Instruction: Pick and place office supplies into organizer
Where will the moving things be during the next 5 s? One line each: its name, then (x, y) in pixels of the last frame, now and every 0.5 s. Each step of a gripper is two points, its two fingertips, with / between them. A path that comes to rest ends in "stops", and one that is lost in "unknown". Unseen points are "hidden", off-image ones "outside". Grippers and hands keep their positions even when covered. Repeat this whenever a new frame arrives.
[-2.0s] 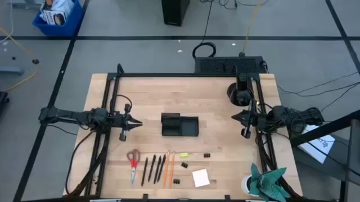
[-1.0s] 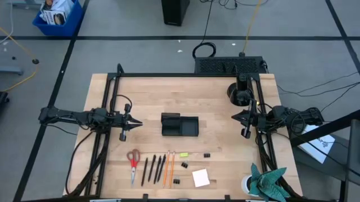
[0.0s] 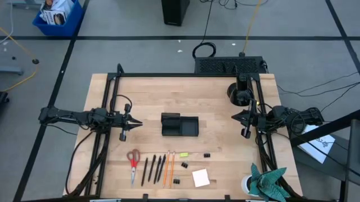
robot's left gripper: (143, 123)/(143, 125) (143, 123)/(143, 125) (143, 123)/(143, 125) (143, 123)/(143, 125) (143, 123)/(142, 124) (142, 122)/(142, 124) (142, 119)/(142, 121) (140, 107)/(141, 108) stops
robot's right gripper: (232, 118)/(232, 118) (232, 118)/(232, 118) (232, 118)/(232, 118) (232, 118)/(232, 118) (232, 117)/(232, 117) (232, 118)/(232, 118) (231, 114)/(231, 114) (224, 117)/(224, 115) (208, 129)/(208, 123) (203, 142)/(203, 137) (209, 151)/(208, 146)

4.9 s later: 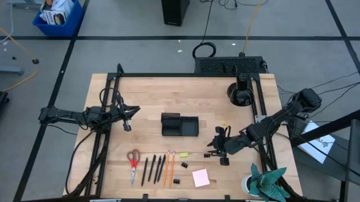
black binder clip: (207, 155) (207, 155) (207, 155) (207, 155) (207, 155) (207, 155) (206, 155) (200, 151) (181, 137) (172, 130) (173, 131)
robot's right gripper: (208, 152)/(207, 147) (208, 152)/(208, 145) (207, 155)/(207, 148) (206, 156)/(206, 149) (206, 155)/(206, 149) (206, 154)/(206, 150) (206, 154)/(206, 154) (200, 152)/(200, 152) (181, 140)/(181, 140) (171, 130)/(171, 130) (173, 132)/(173, 132)

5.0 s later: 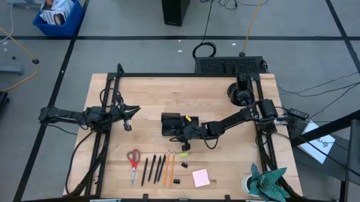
black binder clip: (184, 165) (184, 165) (184, 165) (184, 165) (184, 165) (184, 165) (184, 165) (184, 165) (184, 163) (183, 162) (180, 150)
robot's right gripper: (173, 132)/(173, 132) (173, 133)/(173, 131) (173, 134)/(173, 129) (187, 157)/(186, 152) (186, 163)/(185, 158) (184, 165)/(184, 158) (185, 168)/(185, 161) (184, 167)/(185, 162) (185, 164)/(185, 163) (183, 161)/(183, 161) (172, 145)/(172, 145)

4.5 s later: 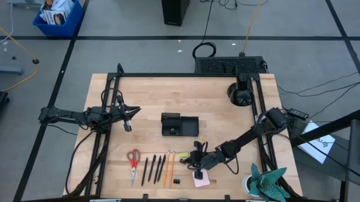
black binder clip: (183, 162) (180, 150) (176, 138) (174, 129) stops
robot's right gripper: (183, 161)/(183, 161) (172, 145)/(172, 145) (171, 132)/(171, 132) (174, 132)/(174, 132) (173, 133)/(174, 131) (173, 133)/(174, 129) (175, 144)/(175, 138) (175, 144)/(176, 138) (177, 163)/(177, 157) (176, 179)/(175, 171) (177, 187)/(175, 179)

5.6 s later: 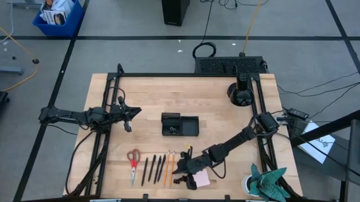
black binder clip: (177, 181) (177, 181) (177, 181) (177, 181) (176, 179) (174, 178) (167, 145) (168, 132) (168, 130) stops
robot's right gripper: (176, 181)/(174, 174) (175, 184)/(174, 177) (175, 182)/(175, 176) (175, 182)/(176, 176) (176, 179)/(176, 178) (174, 178)/(174, 178) (167, 145)/(167, 145) (171, 133)/(171, 133) (175, 129)/(175, 129) (173, 129)/(174, 127) (171, 145)/(172, 140)

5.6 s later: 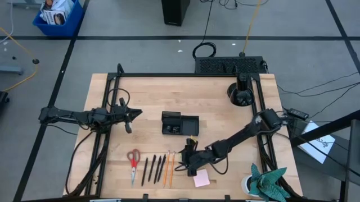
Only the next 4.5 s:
yellow-green eraser: hidden (184, 155) (184, 155) (184, 155) (184, 155) (183, 156) (174, 152) (170, 138) (171, 128) (172, 127)
robot's right gripper: (178, 162)/(178, 153) (182, 160)/(183, 151) (185, 159)/(185, 152) (186, 158)/(186, 153) (187, 156)/(187, 152) (182, 158)/(182, 155) (173, 155)/(174, 152) (168, 131)/(169, 129) (171, 129)/(172, 127) (173, 128)/(173, 126)

